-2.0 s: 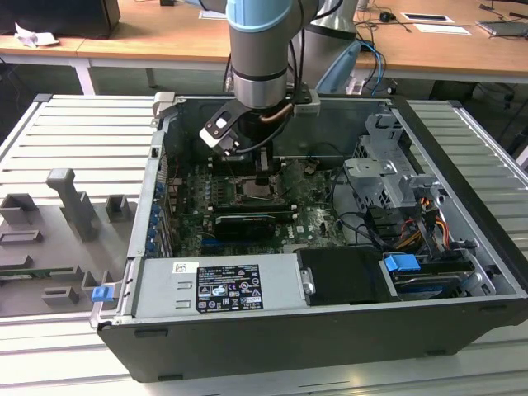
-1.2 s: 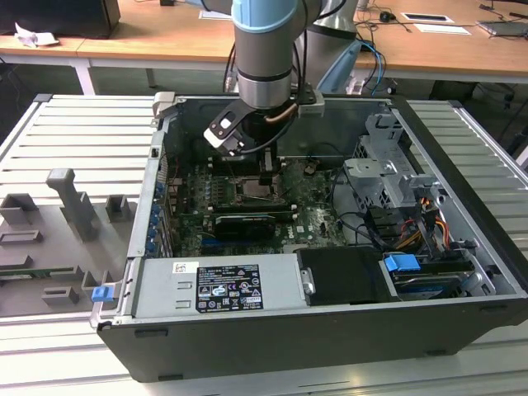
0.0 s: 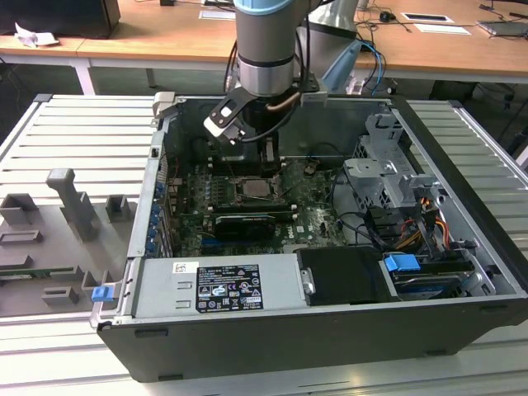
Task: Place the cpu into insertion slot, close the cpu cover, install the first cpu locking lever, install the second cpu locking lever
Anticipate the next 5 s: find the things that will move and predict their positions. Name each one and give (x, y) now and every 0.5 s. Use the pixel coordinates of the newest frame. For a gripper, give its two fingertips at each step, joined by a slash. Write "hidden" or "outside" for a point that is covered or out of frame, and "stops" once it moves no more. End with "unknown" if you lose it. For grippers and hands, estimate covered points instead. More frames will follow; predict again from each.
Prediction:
gripper: (267, 179)/(267, 179) (268, 175)/(267, 175) (269, 171)/(269, 170) (283, 165)/(283, 165) (291, 165)/(291, 164) (296, 165)/(296, 164) (300, 164)/(300, 164) (303, 164)/(303, 164) (306, 165)/(306, 164) (310, 167)/(310, 167) (312, 172)/(312, 172)

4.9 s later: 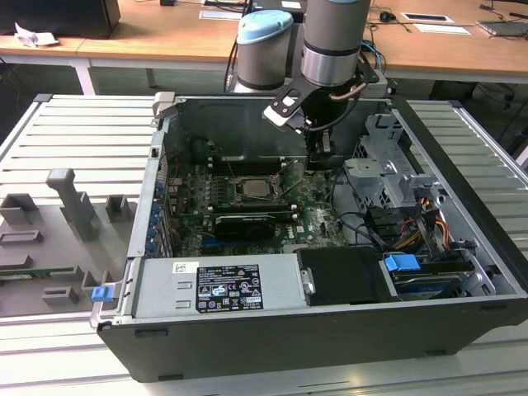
gripper: (312, 171)/(312, 171) (308, 173)/(308, 173) (305, 173)/(305, 173) (304, 173)/(304, 173) stops

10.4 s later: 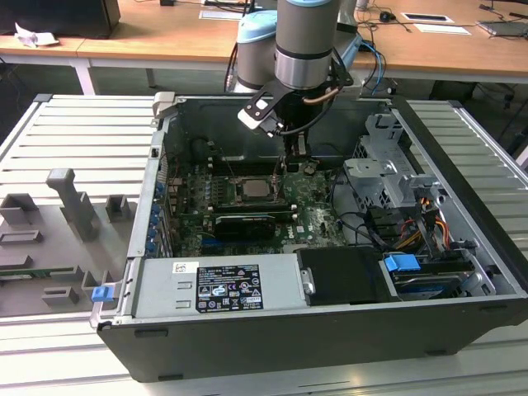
metal cpu locking lever: (276, 166) (275, 166) (274, 166) (267, 170) (258, 175) stops
gripper: (292, 173)/(292, 173) (290, 173)/(290, 173) (288, 173)/(288, 173) (283, 174)/(283, 174) (281, 174)/(281, 174) (277, 177)/(277, 177) (273, 178)/(273, 178) (270, 178)/(270, 178) (266, 180)/(265, 179) (260, 180)/(260, 180) (258, 180)/(258, 180)

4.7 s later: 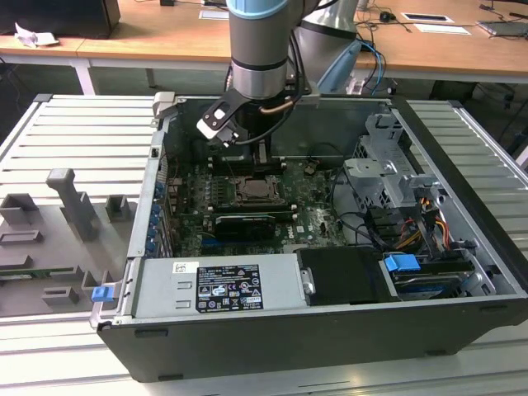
gripper: (259, 180)/(259, 180) (258, 180)/(258, 180) (258, 180)/(257, 180) (258, 180)/(257, 179) (258, 178)/(258, 178) (258, 173)/(258, 173) (259, 166)/(259, 165) (259, 160)/(259, 160) stops

